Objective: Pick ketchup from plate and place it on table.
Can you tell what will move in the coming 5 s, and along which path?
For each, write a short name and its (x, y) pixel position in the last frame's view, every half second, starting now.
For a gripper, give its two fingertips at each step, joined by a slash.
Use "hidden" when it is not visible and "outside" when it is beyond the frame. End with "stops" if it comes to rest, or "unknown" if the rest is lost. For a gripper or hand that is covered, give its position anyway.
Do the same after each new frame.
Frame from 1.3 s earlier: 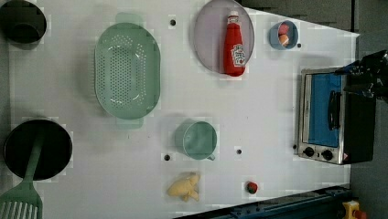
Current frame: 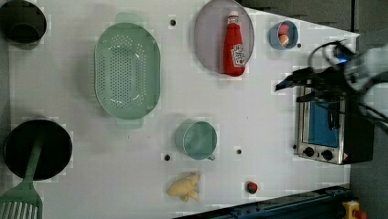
red ketchup bottle: (234, 46) (234, 46) (234, 46) (233, 44) (232, 41) (238, 39) (246, 38) (269, 33) (322, 38) (314, 66) (281, 88)
black robot gripper: (276, 89)/(296, 100) (261, 76)/(280, 84) (246, 63)/(263, 68) (234, 59)/(251, 62) (225, 58)/(240, 60) (230, 57)/(245, 59) (238, 57)/(253, 59) (259, 51)/(273, 54) (309, 58)/(321, 60) (300, 85)/(313, 87) (270, 104)/(283, 106)

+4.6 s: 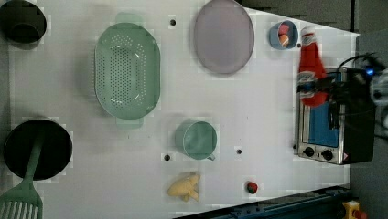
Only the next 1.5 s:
red ketchup bottle: (312, 70) (277, 90) (260, 100) (253, 102)
black robot gripper: (298, 88)/(311, 91) (266, 106)/(279, 108) (253, 110)/(269, 117) (250, 109)/(269, 120)

